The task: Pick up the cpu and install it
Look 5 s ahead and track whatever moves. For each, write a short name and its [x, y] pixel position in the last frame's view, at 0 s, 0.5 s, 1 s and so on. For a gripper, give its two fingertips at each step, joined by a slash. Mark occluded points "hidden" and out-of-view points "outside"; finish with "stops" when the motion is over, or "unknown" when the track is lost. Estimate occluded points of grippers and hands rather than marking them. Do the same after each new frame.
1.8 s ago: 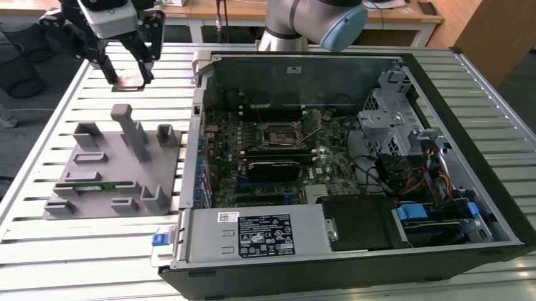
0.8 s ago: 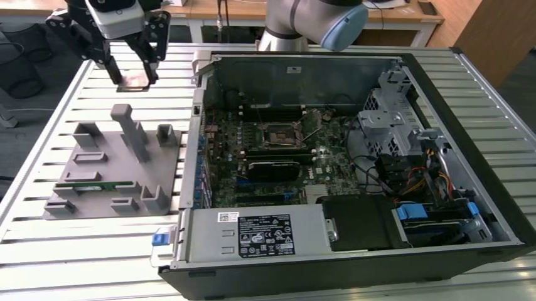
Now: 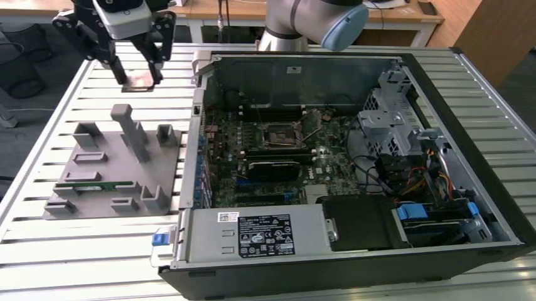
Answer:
silver square CPU: [138, 81] [142, 81] [146, 81] [150, 81] [153, 81] [157, 81] [162, 81] [167, 81] [171, 81] [175, 81] [179, 81]
gripper: [159, 84]/[129, 84] [162, 84]/[132, 84] [166, 84]/[136, 84] [169, 85]/[139, 84] [173, 85]/[143, 85] [177, 85]/[147, 85] [182, 85]/[152, 85] [186, 85]/[157, 85] [190, 85]/[161, 85] [194, 86]/[164, 85] [197, 86]/[167, 85]

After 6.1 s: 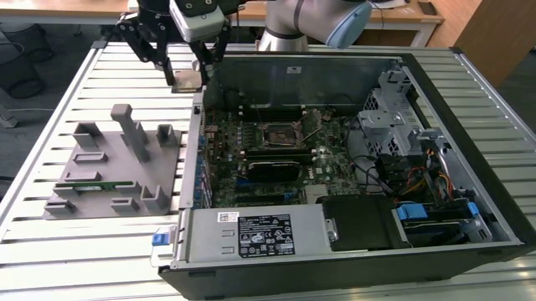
silver square CPU: [187, 81] [192, 80] [197, 80] [203, 79] [208, 78] [213, 77] [217, 76] [222, 76] [226, 75] [231, 74] [236, 73]
gripper: [205, 85]/[176, 85] [210, 84]/[181, 84] [215, 83]/[186, 83] [220, 82]/[192, 82] [225, 82]/[197, 81] [230, 81]/[202, 81] [234, 80]/[206, 80] [238, 79]/[211, 79] [243, 78]/[215, 78] [247, 77]/[220, 77] [252, 77]/[225, 76]

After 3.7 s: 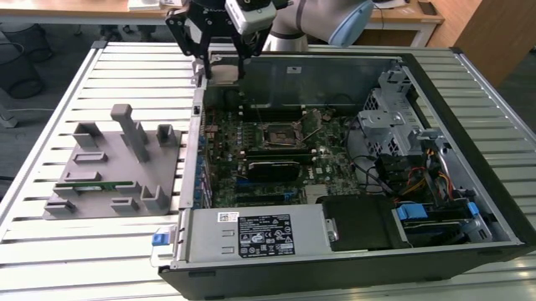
silver square CPU: [224, 75] [228, 74] [233, 74] [239, 73] [248, 72] [258, 71] [266, 71] [272, 72] [279, 72] [285, 73] [289, 73]
gripper: [240, 79]/[213, 79] [244, 78]/[217, 78] [248, 77]/[222, 77] [255, 76]/[228, 76] [261, 76]/[235, 75] [270, 75]/[244, 75] [280, 76]/[254, 76] [288, 76]/[262, 76] [295, 77]/[269, 76] [300, 77]/[275, 77] [301, 77]/[276, 77]

